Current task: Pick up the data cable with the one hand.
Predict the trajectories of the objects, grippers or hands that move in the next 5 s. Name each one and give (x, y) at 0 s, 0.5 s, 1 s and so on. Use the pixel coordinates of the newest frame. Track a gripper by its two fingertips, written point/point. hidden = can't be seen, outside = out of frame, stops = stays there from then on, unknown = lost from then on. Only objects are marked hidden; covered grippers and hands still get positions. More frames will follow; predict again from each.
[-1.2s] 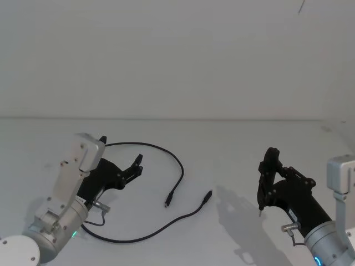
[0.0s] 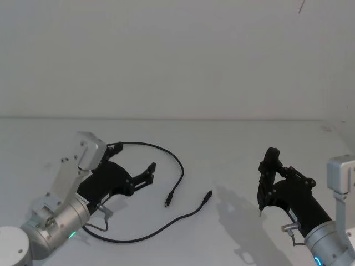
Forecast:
black data cable: (136, 192) (136, 192) (136, 192) (136, 192) (136, 192) (137, 189) (138, 187) (139, 185) (140, 180) (138, 178) (136, 176)
black voltage tester pen: (267, 177) (267, 177) (267, 177) (267, 177) (267, 177) (267, 176) (267, 175) (267, 175) (266, 173) (264, 161) (260, 127)
robot's left gripper: (123, 141)/(155, 163) (137, 159)/(164, 183) (152, 184)/(173, 211) (159, 192)/(179, 221) (168, 206)/(184, 236) (173, 217)/(181, 234) (173, 222)/(175, 226) (174, 213)/(175, 215) (173, 198)/(175, 200) (164, 187)/(165, 189) (160, 183)/(161, 185)
robot's right gripper: (263, 162)/(274, 159) (263, 162)/(274, 159) (263, 162)/(274, 159) (263, 162)/(274, 159) (263, 162)/(274, 159) (263, 162)/(274, 159) (263, 162)/(274, 159) (263, 162)/(274, 159) (263, 162)/(274, 159) (262, 148)/(273, 146) (262, 107)/(273, 107)

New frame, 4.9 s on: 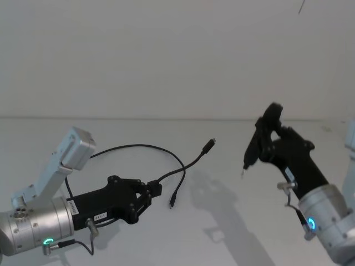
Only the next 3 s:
black voltage tester pen: (261, 135) (258, 106) (254, 97) (249, 96) (244, 96) (244, 97) (243, 99)
robot's right gripper: (262, 117)/(273, 117) (261, 82)/(272, 83) (258, 74)/(268, 76) (249, 76)/(259, 78) (247, 74)/(257, 76) (245, 76)/(255, 77) (243, 80)/(254, 81)

